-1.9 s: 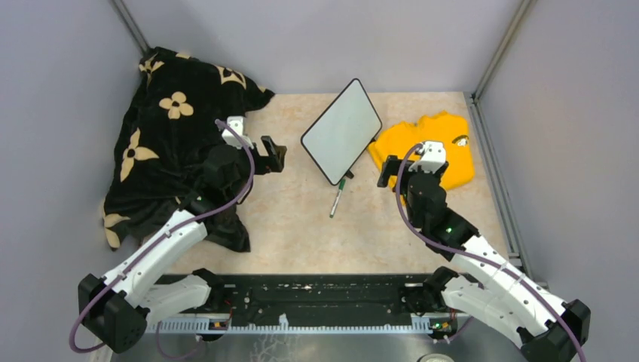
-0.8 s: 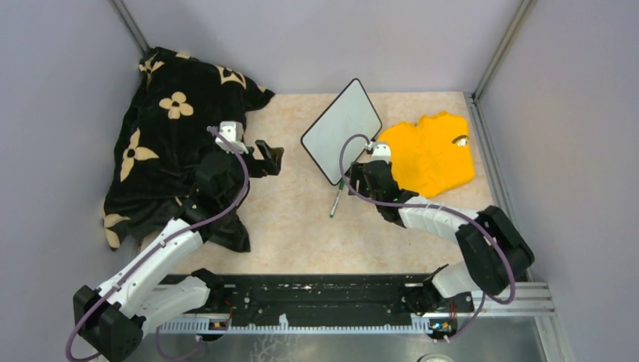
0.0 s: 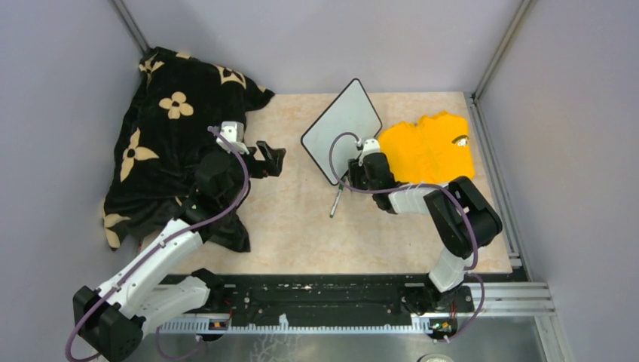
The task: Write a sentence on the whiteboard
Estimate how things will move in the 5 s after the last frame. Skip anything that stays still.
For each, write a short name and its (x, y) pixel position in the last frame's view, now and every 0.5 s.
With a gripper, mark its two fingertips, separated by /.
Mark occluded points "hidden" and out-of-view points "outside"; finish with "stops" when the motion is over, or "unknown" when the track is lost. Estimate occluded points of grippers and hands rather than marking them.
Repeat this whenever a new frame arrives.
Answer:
black-framed whiteboard: (341, 131) (341, 131) (340, 131) (337, 135) (333, 140) (332, 141) (332, 141) (332, 141) (328, 142) (321, 144) (317, 145)
white marker pen: (336, 199) (336, 199) (336, 199) (332, 203) (328, 208) stops
green marker cap: (341, 184) (341, 184) (341, 184) (330, 190) (318, 197) (316, 198) (316, 198) (316, 198) (316, 198) hidden hidden
robot's left gripper: (256, 148)/(284, 149) (257, 148)/(284, 149) (257, 148)/(284, 149) (256, 148)/(283, 148) (256, 148)/(283, 148) (257, 148)/(283, 149) (257, 148)/(283, 149) (257, 148)/(283, 149) (254, 147)/(281, 148) (247, 146)/(275, 145) (243, 146)/(271, 144)
robot's right gripper: (349, 177)/(361, 174) (348, 175)/(356, 173) (346, 176)/(351, 175) (336, 185)/(341, 184) (322, 193)/(334, 189) (321, 193)/(337, 187) (327, 190)/(337, 186) (325, 188)/(331, 185) (319, 188)/(323, 187) (306, 188)/(310, 187) (297, 191)/(305, 189)

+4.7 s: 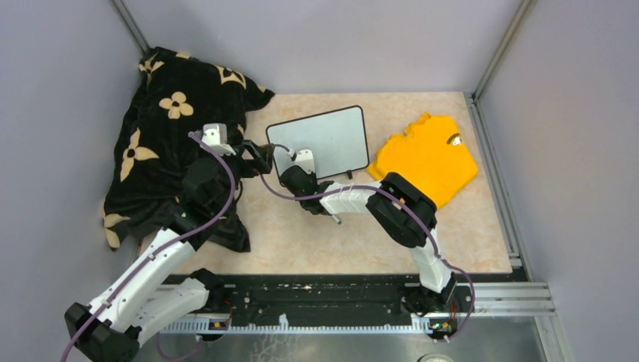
white marker pen: (326, 209) (326, 209) (326, 209) (326, 209) (326, 209) (330, 213) (340, 217) (350, 205) (350, 199) (342, 200) (337, 203)
green marker cap: hidden hidden hidden hidden (316, 198) (319, 201) (330, 202) (344, 187) (343, 179) (334, 180) (329, 183)
robot's left gripper: (245, 146)/(272, 144) (240, 147)/(268, 143) (237, 147)/(265, 143) (251, 150)/(278, 150) (253, 150)/(280, 151) (254, 150)/(281, 152) (261, 149)/(287, 153) (289, 157)/(308, 168) (315, 170)/(321, 182) (333, 176)/(333, 185) (336, 180)/(336, 184)
robot's right gripper: (301, 189)/(305, 188) (291, 198)/(306, 194) (309, 201)/(328, 193) (319, 212)/(330, 205) (325, 214)/(335, 208) (328, 211)/(331, 209) (343, 224)/(344, 224) (352, 205)/(353, 205) (352, 201)/(353, 201) (340, 203)/(341, 202) (337, 205)/(338, 204)

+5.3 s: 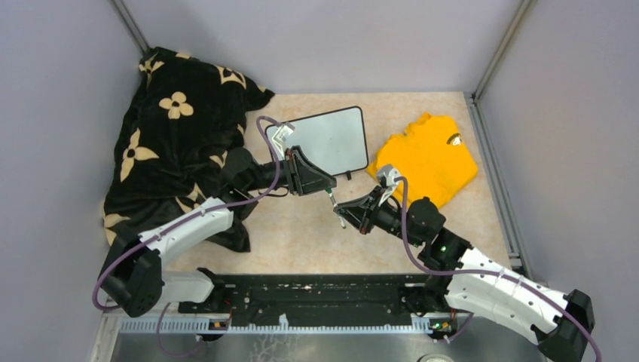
white marker pen: (335, 205) (334, 207) (333, 206) (333, 206) (329, 210) (326, 213) (330, 214) (345, 215) (375, 212) (381, 213) (381, 213)
green marker cap: (327, 186) (326, 189) (326, 187) (327, 186) (322, 190) (317, 190) (315, 187) (311, 182) (311, 213) (319, 224) (320, 224)
robot's left gripper: (336, 179)/(336, 183) (333, 179)/(333, 183) (332, 181)/(333, 184) (333, 184)/(333, 184) (326, 188)/(326, 188) (324, 190)/(324, 190) (322, 186)/(322, 186) (315, 167)/(315, 167) (314, 202)/(315, 202) (322, 223)/(322, 223) (321, 222)/(323, 222)
robot's right gripper: (335, 206)/(336, 205) (334, 208)/(335, 207) (334, 207)/(335, 206) (333, 207)/(335, 205) (320, 209)/(327, 200) (315, 208)/(316, 207) (319, 207)/(320, 206) (331, 210)/(331, 209) (373, 204)/(375, 204) stops

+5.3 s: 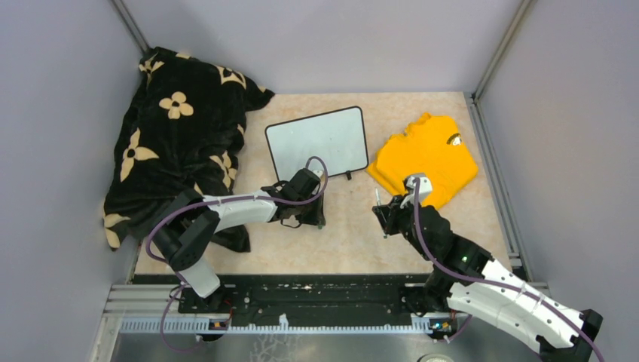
white marker pen: (381, 213) (381, 213) (371, 209) (350, 214) (338, 220) (337, 221) (334, 212) (312, 176) (309, 173) stops
robot's left gripper: (320, 222)/(324, 222) (320, 222)/(327, 223) (310, 195)/(329, 198) (317, 181)/(327, 202) (330, 203)/(329, 218) (330, 210)/(329, 214) (322, 199)/(322, 199) (290, 169)/(290, 169) (286, 168)/(286, 168) stops
robot's right gripper: (376, 207)/(378, 206) (376, 207)/(378, 206) (372, 205)/(373, 204) (334, 212)/(334, 210) (327, 219)/(328, 217) (327, 222)/(327, 220) (325, 226)/(331, 207) (321, 196)/(329, 176) (303, 175)/(306, 164) (299, 172)/(300, 163) (298, 168)/(299, 163)

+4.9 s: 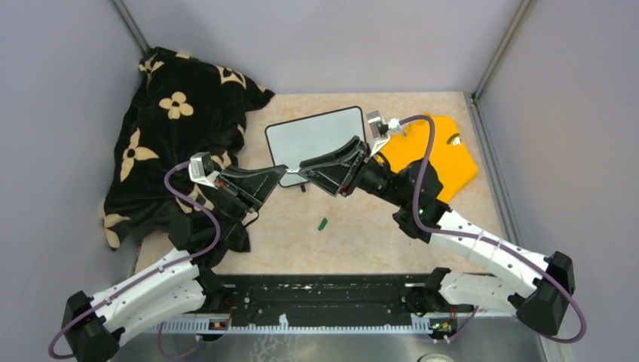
white marker pen: (307, 171) (308, 169) (310, 169) (310, 169) (311, 169) (321, 166) (346, 163) (371, 160) (366, 164) (366, 168) (377, 168)
robot's left gripper: (284, 166)/(284, 166) (286, 163)/(286, 163) (288, 163)/(288, 163) (289, 163)/(289, 163) (290, 163)/(290, 163) (292, 160)/(291, 168) (265, 157)/(291, 161) (254, 150)/(284, 152) (261, 163)/(284, 162) (270, 178)/(291, 174) (298, 188)/(317, 187)
robot's right gripper: (298, 169)/(300, 163) (298, 167)/(299, 164) (298, 165)/(299, 163) (298, 165)/(299, 163) (298, 165)/(299, 164) (309, 166)/(310, 164) (356, 143)/(358, 143) (361, 150)/(364, 149) (354, 155)/(357, 154) (355, 161)/(358, 160) (365, 163)/(368, 163)

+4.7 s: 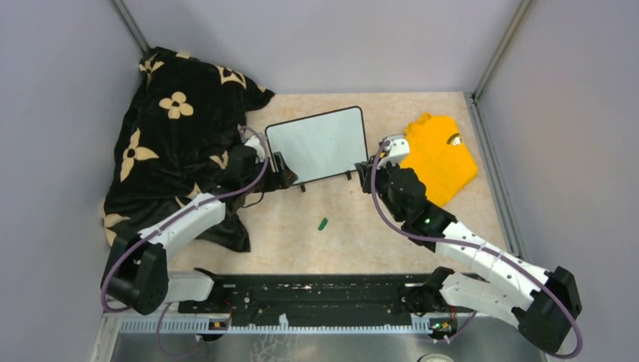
black-framed whiteboard: (316, 146) (316, 146) (316, 146) (316, 146) (318, 151) (325, 163) (329, 168) stops
white marker pen: (369, 169) (382, 168) (384, 167) (385, 168) (386, 170) (389, 173) (388, 175) (383, 174) (376, 173) (364, 175) (350, 179)
robot's left gripper: (277, 180)/(297, 177) (293, 194)/(311, 192) (296, 191)/(309, 189) (301, 188)/(305, 188) (301, 191)/(305, 191) (306, 204)/(310, 204) (299, 208)/(319, 206) (253, 168)/(281, 162) (237, 159)/(265, 153) (275, 167)/(287, 168) (281, 170)/(283, 173)
robot's right gripper: (359, 163)/(361, 162) (372, 163)/(375, 162) (376, 163)/(378, 163) (376, 163)/(379, 162) (378, 166)/(381, 166) (379, 169)/(382, 169) (379, 170)/(382, 170) (377, 169)/(380, 168) (367, 168)/(370, 168) (360, 169)/(362, 168) (350, 170)/(352, 169)

